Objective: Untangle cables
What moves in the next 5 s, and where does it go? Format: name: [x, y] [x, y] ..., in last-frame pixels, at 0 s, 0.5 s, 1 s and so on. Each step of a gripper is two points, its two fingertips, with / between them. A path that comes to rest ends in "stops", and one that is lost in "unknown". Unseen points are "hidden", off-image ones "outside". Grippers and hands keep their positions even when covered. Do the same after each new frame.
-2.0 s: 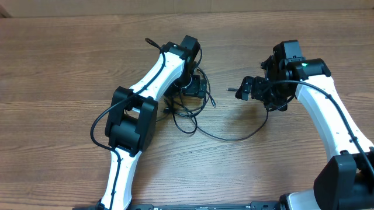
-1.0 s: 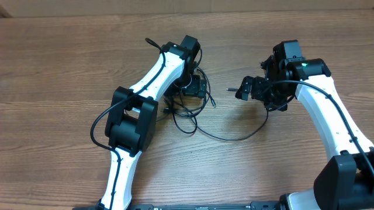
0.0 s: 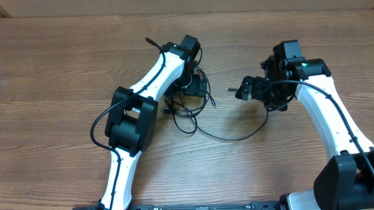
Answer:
plain black USB cable: [191, 96] [191, 96] [191, 96] [191, 96] [191, 96] [191, 96] [191, 97] [186, 90] [184, 88] [190, 90] [194, 93]
black cable with white tag: [172, 105] [172, 105] [172, 105] [172, 105] [172, 105] [172, 105] [171, 106] [167, 104] [163, 103] [165, 103] [167, 104]
black cable with slim plugs: [214, 113] [214, 113] [214, 113] [214, 113] [214, 113] [214, 113] [214, 114] [210, 107] [201, 106] [201, 108] [201, 110]
robot's left gripper: [177, 95]/[202, 96] [177, 95]/[202, 96] [177, 95]/[202, 96] [177, 95]/[202, 95] [181, 92]/[201, 93] [179, 98]/[194, 98] [186, 97]/[186, 97] [185, 69]/[185, 69] [177, 62]/[177, 62] [190, 75]/[190, 75] [196, 87]/[196, 87]
robot's right gripper: [238, 96]/[263, 104] [237, 96]/[263, 104] [238, 96]/[263, 104] [238, 96]/[263, 104] [238, 96]/[263, 104] [238, 96]/[263, 104] [238, 96]/[263, 104] [236, 96]/[261, 104] [222, 82]/[232, 88] [216, 78]/[227, 85] [216, 77]/[225, 84]

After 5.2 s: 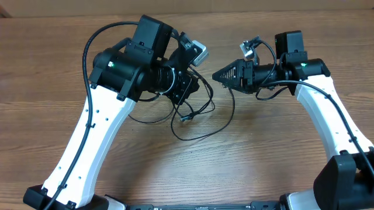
plain black USB cable: [195, 94] [194, 102] [194, 106] [193, 106] [194, 108] [194, 110] [187, 103] [180, 96] [141, 105] [102, 114] [99, 122]
black cable with slim plugs: [201, 111] [203, 114] [202, 117] [201, 117] [200, 118] [200, 118] [201, 114] [202, 110] [201, 110] [200, 110] [203, 112]
robot's left gripper: [197, 88]/[197, 88] [203, 98]/[203, 98] [203, 100]/[203, 100] [199, 109]/[199, 109] [199, 111]/[199, 111] [202, 105]/[202, 105] [198, 103]/[198, 104] [170, 71]/[170, 71] [111, 49]/[111, 49] [62, 54]/[63, 54] [69, 69]/[69, 69]
robot's right gripper: [215, 78]/[222, 83] [213, 81]/[219, 85] [197, 91]/[199, 91] [198, 97]/[202, 94] [201, 105]/[204, 103] [203, 104]/[203, 104] [220, 102]/[220, 102] [231, 99]/[231, 99] [233, 97]/[233, 97] [235, 95]/[235, 95] [226, 89]/[242, 92]

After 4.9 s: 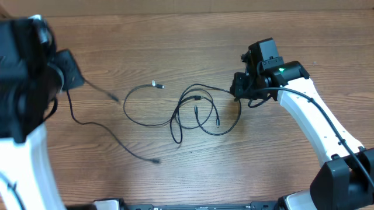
plain black USB cable: [99, 121] [99, 125] [93, 134] [90, 135] [88, 131] [87, 125] [87, 125] [87, 127] [86, 129] [84, 132] [85, 132]
black cable with white tag: [168, 108] [168, 108] [168, 108] [168, 108] [168, 108] [168, 108] [168, 108] [168, 108] [165, 107] [159, 108] [159, 108]
robot's left gripper: [64, 68]/[64, 68] [77, 84]/[77, 84] [52, 112]/[53, 112] [67, 135]/[87, 119] [36, 105]/[64, 85] [79, 94]/[79, 94] [122, 130]/[129, 128] [124, 139]/[140, 137] [131, 136]/[131, 136] [105, 130]/[106, 130] [79, 98]/[81, 98]
robot's right gripper: [231, 90]/[237, 91] [221, 87]/[247, 92] stops

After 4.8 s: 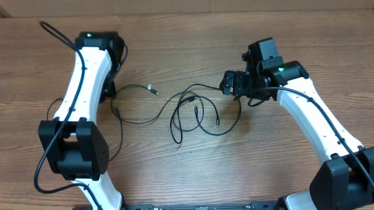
robot's left gripper: [85, 104]/[86, 104] [83, 106]/[101, 102] [108, 132]/[122, 128] [119, 132]/[126, 129] [125, 134]/[125, 134] [126, 125]/[126, 125] [115, 132]/[123, 128] [72, 157]/[96, 138] [47, 154]/[63, 129] [59, 144]/[75, 131] [69, 149]/[69, 148]

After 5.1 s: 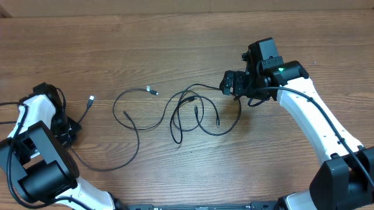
plain black USB cable: [91, 134] [28, 64] [29, 69] [30, 73] [21, 87] [28, 74] [34, 74] [36, 77] [45, 71] stops
robot's left gripper: [68, 147]/[68, 147] outside outside outside outside outside outside [5, 86]/[5, 86] outside/[23, 81] [15, 76]/[19, 72] [58, 91]/[71, 77]

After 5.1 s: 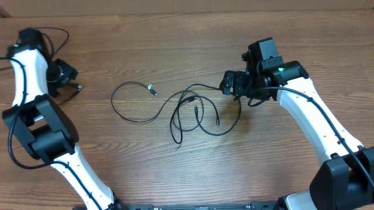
plain black USB cable: [46, 69] [45, 69] [44, 72] [43, 76] [43, 80] [43, 82] [43, 82] [44, 85] [47, 95] stops
robot's left gripper: [62, 94]/[74, 81] [69, 106]/[78, 84] [69, 105]/[71, 97] [69, 115]/[78, 111] [61, 130]/[75, 127] [56, 105]/[68, 98] [63, 109]/[72, 102] [61, 125]/[62, 124] [51, 126]/[60, 116] [88, 97]/[102, 80] [142, 95]/[158, 86]

